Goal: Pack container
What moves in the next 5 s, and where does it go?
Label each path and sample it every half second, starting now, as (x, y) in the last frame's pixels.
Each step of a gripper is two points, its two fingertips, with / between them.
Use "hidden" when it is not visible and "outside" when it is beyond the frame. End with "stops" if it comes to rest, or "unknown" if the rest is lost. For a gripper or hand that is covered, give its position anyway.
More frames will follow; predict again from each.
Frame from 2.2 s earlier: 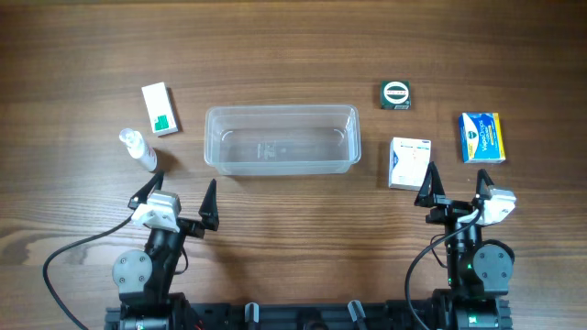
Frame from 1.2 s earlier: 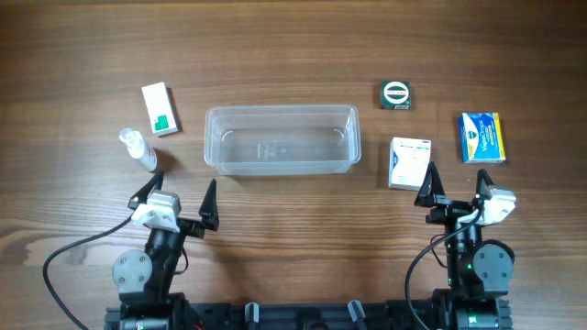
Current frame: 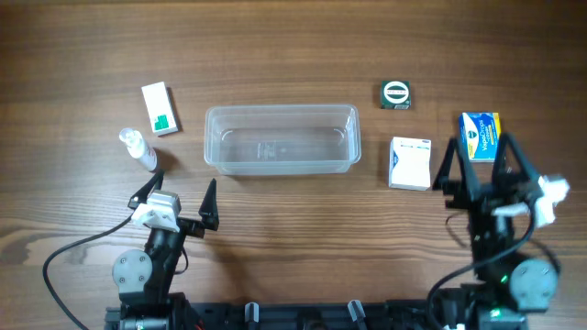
white medicine box with blue marking: (410, 163) (410, 163) (410, 163) (410, 163) (410, 163) (410, 163) (411, 144) (412, 119) (324, 106) (322, 124) (320, 138)
robot's right gripper: (456, 139)/(502, 134) (409, 93)/(455, 99) (395, 140)/(437, 153) (399, 144)/(443, 153) (395, 148)/(438, 152) (389, 165)/(430, 170) (394, 162)/(422, 166) (395, 113)/(425, 118) (307, 106)/(339, 103) (301, 123)/(333, 124) (301, 132)/(334, 133)

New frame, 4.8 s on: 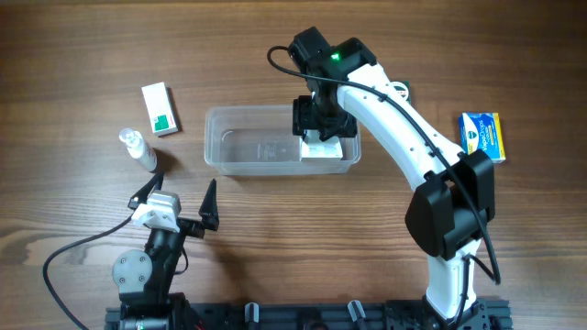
blue and yellow VapoDrops box: (482, 138) (482, 138) (482, 138) (482, 138) (482, 138) (482, 138) (482, 138) (482, 138) (476, 137) (453, 105) (357, 124)
robot's right gripper: (302, 134)/(335, 135) (300, 133)/(333, 134) (307, 129)/(348, 129) (466, 83)/(521, 85) (476, 113)/(524, 111) (466, 128)/(510, 127) (462, 133)/(505, 134) (460, 138)/(500, 139) (461, 137)/(492, 139) (436, 103)/(466, 109) (311, 120)/(343, 123)

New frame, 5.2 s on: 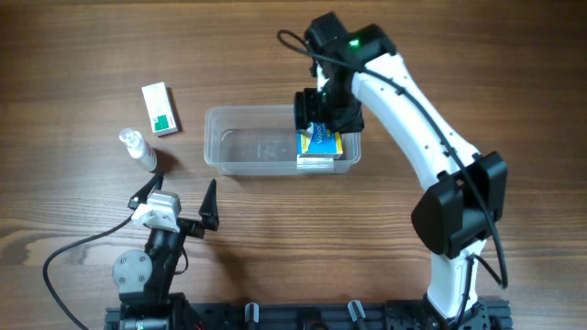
small dark green box with round logo: hidden hidden (395, 94) (395, 94) (395, 94) (395, 94) (395, 94) (395, 94) (395, 94) (395, 94) (392, 80)
robot's right gripper: (300, 130)/(336, 131) (304, 124)/(341, 125) (307, 132)/(345, 133) (318, 102)/(364, 104) (399, 66)/(443, 66) (382, 83)/(421, 83) (381, 93)/(418, 94) (378, 91)/(414, 91) (378, 99)/(414, 100) (383, 99)/(408, 100) (380, 81)/(406, 85)

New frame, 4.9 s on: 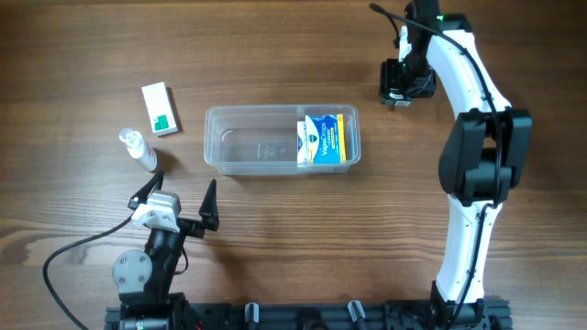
small dark green box with round logo: (396, 91) (380, 51) (337, 121) (338, 145) stops
robot's left gripper: (165, 171)/(213, 180) (165, 171)/(213, 180) (165, 171)/(213, 180) (165, 171)/(213, 180) (165, 171)/(213, 180) (165, 171)/(213, 180) (165, 171)/(213, 180) (165, 171)/(213, 180) (134, 159)/(190, 166) (50, 99)/(119, 85) (58, 127)/(107, 103)
robot's right gripper: (382, 94)/(408, 95) (365, 56)/(394, 62) (325, 123)/(357, 125) (320, 125)/(352, 127) (423, 75)/(470, 94) (467, 74)/(512, 97) (493, 48)/(537, 71) (498, 38)/(543, 61) stops

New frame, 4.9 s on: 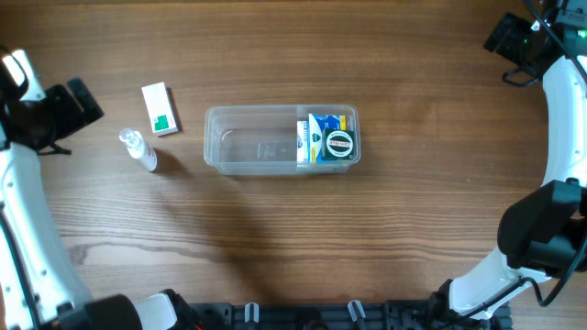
small white spray bottle: (139, 149) (139, 149) (139, 149) (139, 149) (139, 149) (139, 149) (139, 149) (139, 150) (167, 116) (229, 96) (277, 117)
robot's left gripper: (45, 131)/(94, 103) (101, 130)/(145, 113) (111, 145)/(152, 127) (114, 154)/(155, 137) (116, 145)/(159, 132) (117, 149)/(161, 136) (127, 152)/(152, 145) (134, 149)/(143, 147) (138, 112)/(148, 109) (238, 92)/(249, 92) (273, 113)/(285, 112)

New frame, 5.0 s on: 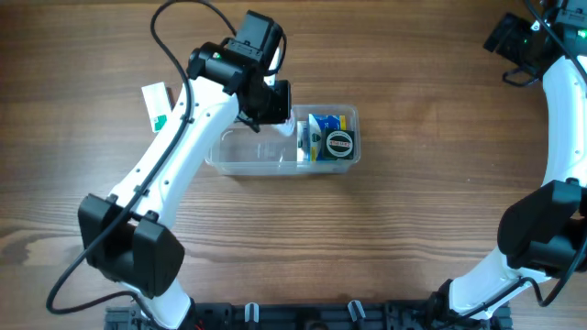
small white spray bottle: (280, 118) (280, 131) (280, 136) stops
robot's left gripper: (271, 115)/(284, 115) (272, 129)/(285, 128) (267, 123)/(297, 120) (173, 66)/(215, 46) (138, 110)/(176, 89) (134, 111)/(173, 101) (137, 108)/(174, 99) (145, 117)/(181, 108) (144, 117)/(178, 109) stops

